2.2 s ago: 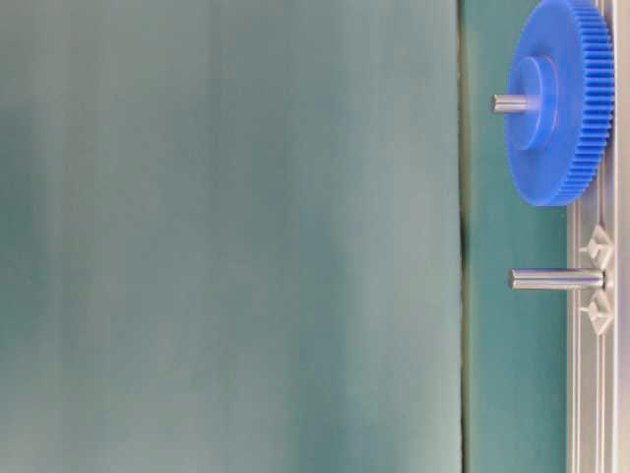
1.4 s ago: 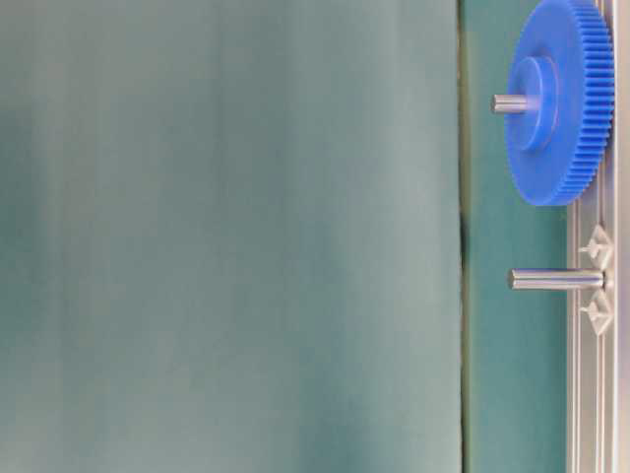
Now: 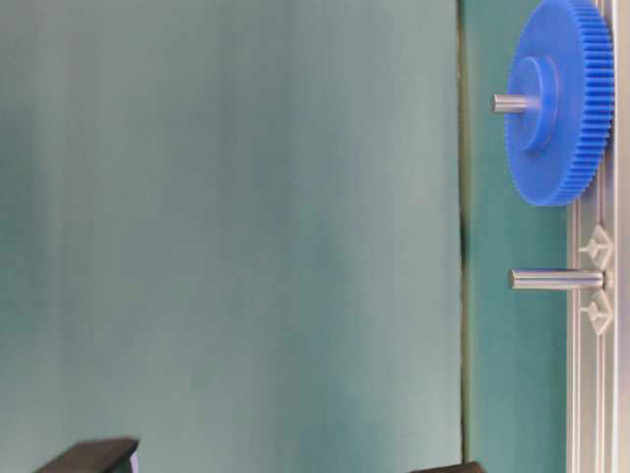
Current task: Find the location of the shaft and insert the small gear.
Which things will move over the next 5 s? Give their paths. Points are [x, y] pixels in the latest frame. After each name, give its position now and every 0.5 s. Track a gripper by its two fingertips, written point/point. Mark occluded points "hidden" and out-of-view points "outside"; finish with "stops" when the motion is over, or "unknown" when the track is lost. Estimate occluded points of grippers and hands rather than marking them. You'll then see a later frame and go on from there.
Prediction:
black robot gripper: [482, 471]/[478, 468] [560, 443]/[556, 439] [611, 423]/[609, 418] outside outside outside outside outside outside outside outside

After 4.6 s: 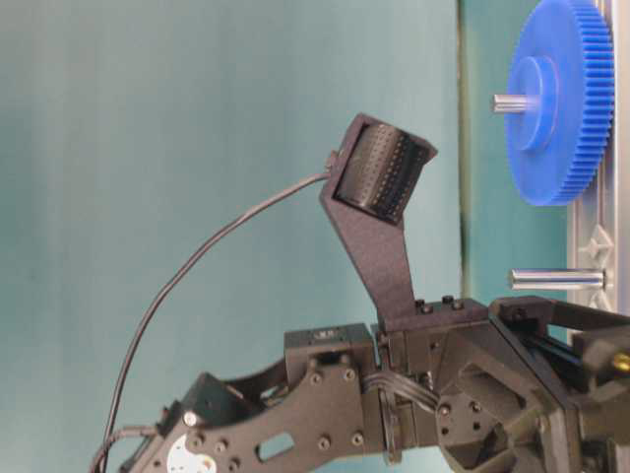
small blue gear: hidden hidden hidden [610, 317] [535, 294] [444, 270] [382, 271] [383, 266] [408, 262] [447, 268] [501, 280]
black robot gripper: outside outside outside [615, 338]/[610, 317] [530, 303]/[514, 291] [434, 278]/[423, 270] [374, 278]/[365, 272] [375, 272]/[367, 267] [402, 268]/[392, 263] [443, 273]/[432, 268] [498, 285]/[486, 279]

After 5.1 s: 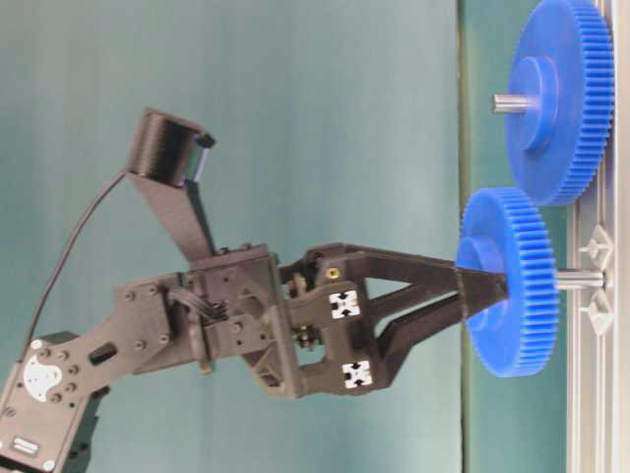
small blue gear: [509, 282] [508, 278] [506, 280] [506, 280] [508, 279] [512, 280] [535, 280] [559, 280] [580, 280] stops
black robot gripper: [506, 287]/[493, 281] [506, 279]/[493, 275] [504, 281]/[492, 277] [504, 281]/[492, 277] [505, 279]/[493, 276] [504, 281]/[493, 277] [495, 279]/[487, 275] [486, 277]/[481, 273] [475, 275]/[473, 270] [423, 272]/[421, 268] [407, 279]/[404, 273]

